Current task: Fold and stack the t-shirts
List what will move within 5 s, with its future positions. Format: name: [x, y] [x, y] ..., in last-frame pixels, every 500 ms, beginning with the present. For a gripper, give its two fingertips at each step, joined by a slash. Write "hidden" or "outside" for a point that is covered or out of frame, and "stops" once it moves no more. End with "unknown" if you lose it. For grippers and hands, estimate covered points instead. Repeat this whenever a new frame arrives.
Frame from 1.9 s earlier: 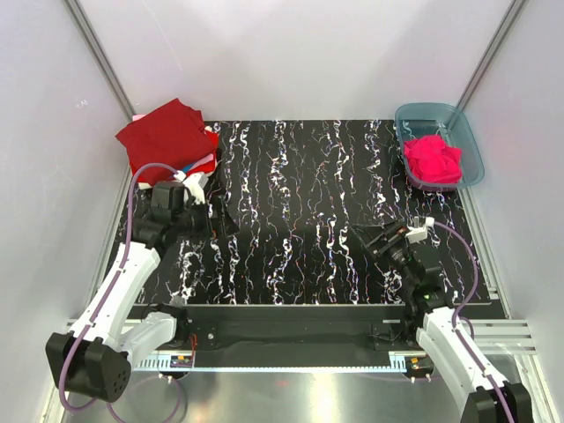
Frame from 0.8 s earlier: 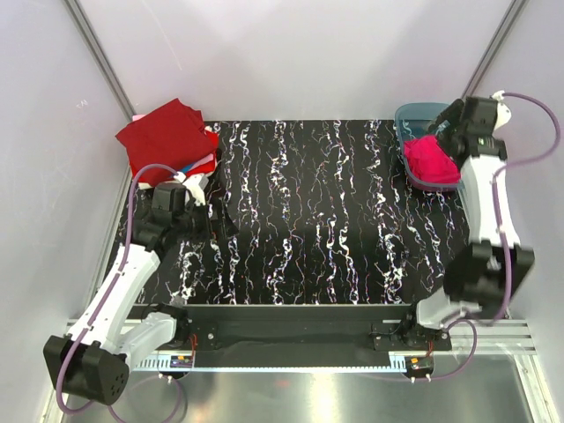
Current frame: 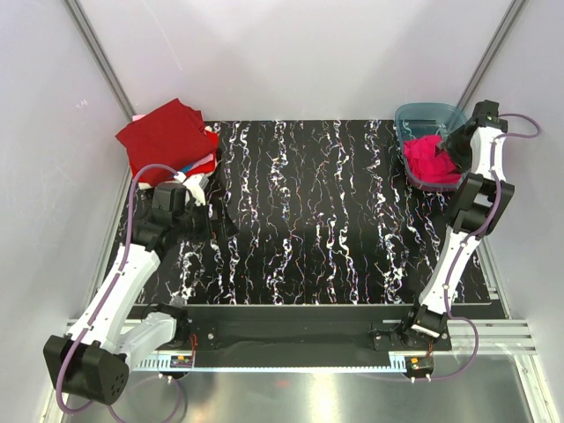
bright pink t-shirt: [432, 160] [432, 160] [432, 159] [432, 159] [432, 159] [432, 159] [423, 139] [370, 175] [351, 189] stops
robot's left gripper: [211, 232]/[238, 230] [211, 232]/[237, 230] [211, 232]/[237, 230] [211, 232]/[237, 230] [211, 232]/[237, 230] [211, 232]/[237, 230] [210, 232]/[236, 230] [206, 231]/[234, 229] [223, 235]/[250, 236] [279, 215]/[301, 221] [287, 246]/[304, 252]
robot's right gripper: [437, 157]/[450, 172] [436, 168]/[436, 168] [440, 164]/[440, 164] [451, 115]/[465, 133] [435, 146]/[453, 166] [440, 164]/[440, 164] [426, 97]/[426, 97] [378, 193]/[400, 211] [352, 225]/[375, 241] [346, 246]/[368, 261] [346, 240]/[366, 256]

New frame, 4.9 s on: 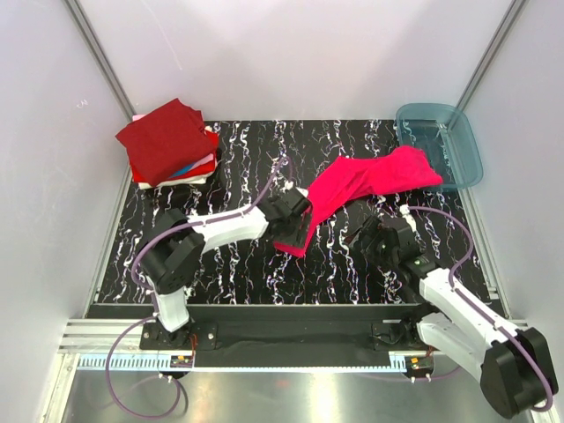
bright pink t-shirt: [351, 189] [351, 189] [355, 195] [350, 210] [341, 218] [336, 222] [335, 222] [333, 222] [301, 239] [267, 262] [269, 263]
translucent teal plastic bin: [439, 146] [439, 146] [436, 147] [426, 148] [414, 154] [406, 159] [406, 159] [412, 162] [429, 168] [436, 171] [436, 171]
robot's left gripper: [281, 239]/[300, 244] [293, 249]/[308, 255] [300, 249]/[300, 249] [252, 256]/[252, 256] [232, 280]/[232, 280] [233, 282]/[233, 282] [238, 281]/[238, 281] [229, 268]/[229, 268] [162, 240]/[162, 240] [189, 245]/[189, 245] [190, 248]/[190, 248]
robot's right gripper: [346, 240]/[367, 255] [346, 238]/[366, 253] [347, 238]/[367, 253] [348, 218]/[370, 234] [375, 197]/[399, 213] [394, 156]/[415, 174] [354, 158]/[377, 167] [375, 160]/[375, 160] [394, 163]/[394, 163] [382, 160]/[408, 164] [385, 198]/[409, 212]

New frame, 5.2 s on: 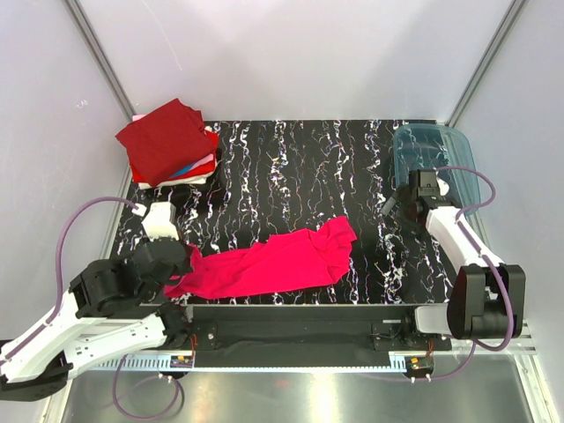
bright pink t-shirt: [269, 263] [269, 263] [269, 263] [269, 263] [269, 263] [268, 261] [267, 251] [274, 230] [299, 243] [304, 245] [304, 245]
translucent teal plastic bin: [436, 171] [440, 162] [432, 147] stops
robot's right gripper: [387, 216]/[411, 232] [412, 195]/[433, 213] [362, 178]/[387, 189] [320, 237]/[339, 241] [301, 251]/[319, 253] [300, 247]/[314, 248] [302, 217]/[302, 217] [364, 220]/[367, 221] [347, 235]/[374, 246] [322, 214]/[340, 215] [350, 218]/[364, 220]

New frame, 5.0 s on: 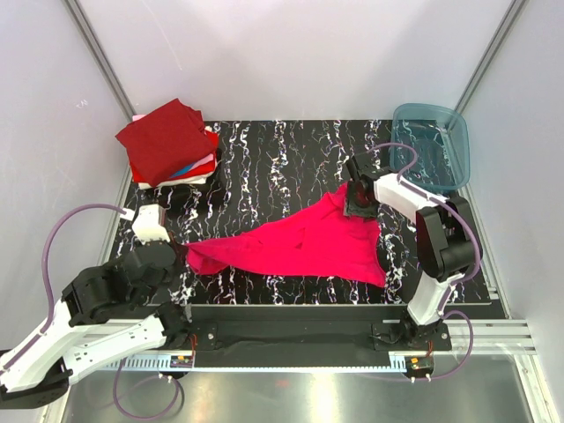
bright pink t-shirt: [304, 245] [304, 245] [304, 245] [304, 245] [304, 245] [304, 245] [304, 245] [304, 243] [306, 237] [261, 223] [304, 245]
robot's left gripper: [186, 247]/[186, 247] [186, 247]/[186, 247] [186, 247]/[186, 247] [186, 246]/[186, 246] [186, 246]/[186, 246] [186, 246]/[186, 246] [186, 246]/[187, 246] [186, 246]/[187, 246] [181, 244]/[181, 244] [116, 198]/[116, 198] [67, 158]/[67, 158]
robot's right gripper: [350, 218]/[364, 220] [358, 220]/[370, 222] [357, 220]/[367, 221] [355, 222]/[365, 224] [353, 222]/[364, 223] [355, 228]/[363, 230] [360, 229]/[360, 229] [361, 228]/[361, 228] [378, 210]/[378, 210] [441, 186]/[441, 186] outside

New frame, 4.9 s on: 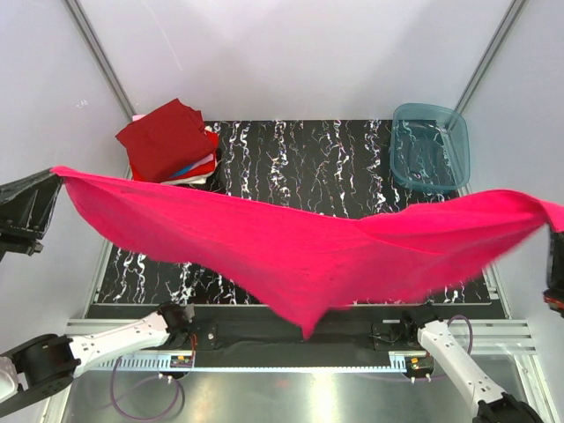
bright pink t-shirt: [304, 249] [304, 233] [294, 231] [288, 233] stops
robot's left gripper: [59, 167]/[59, 167] [168, 137]/[168, 137] [180, 166]/[202, 168] [160, 178]/[190, 173] [170, 225]/[199, 221] [175, 229]/[203, 226] stops
robot's right gripper: [561, 206]/[561, 206] [405, 74]/[405, 74] [352, 114]/[377, 121] [365, 143]/[391, 154] [339, 260]/[364, 266] [355, 295]/[372, 300] [363, 300]/[367, 301] [358, 301]/[368, 302] [361, 301]/[361, 301] [360, 268]/[369, 271] [355, 282]/[368, 285]

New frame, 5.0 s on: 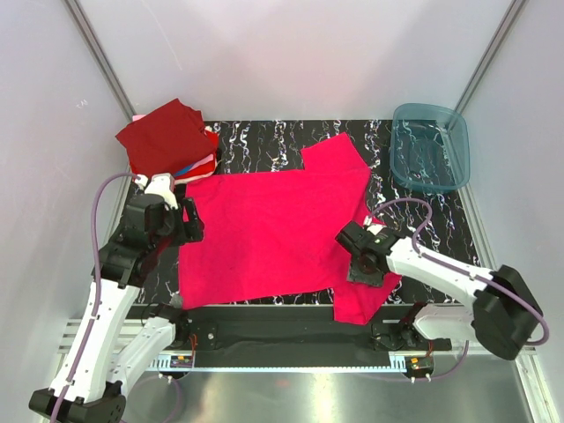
robot's left gripper: [175, 227]/[202, 224] [175, 226]/[202, 223] [175, 226]/[202, 223] [174, 226]/[201, 223] [174, 226]/[202, 223] [174, 226]/[202, 223] [181, 243]/[207, 236] [183, 262]/[210, 254] [182, 250]/[210, 245] stops
robot's right gripper: [355, 282]/[368, 285] [352, 285]/[364, 287] [354, 286]/[361, 287] [357, 289]/[357, 289] [359, 283]/[359, 283] [365, 269]/[365, 269] [383, 220]/[383, 220] [372, 188]/[389, 196] [356, 219]/[372, 225] [358, 233]/[365, 236] [368, 235]/[368, 235]

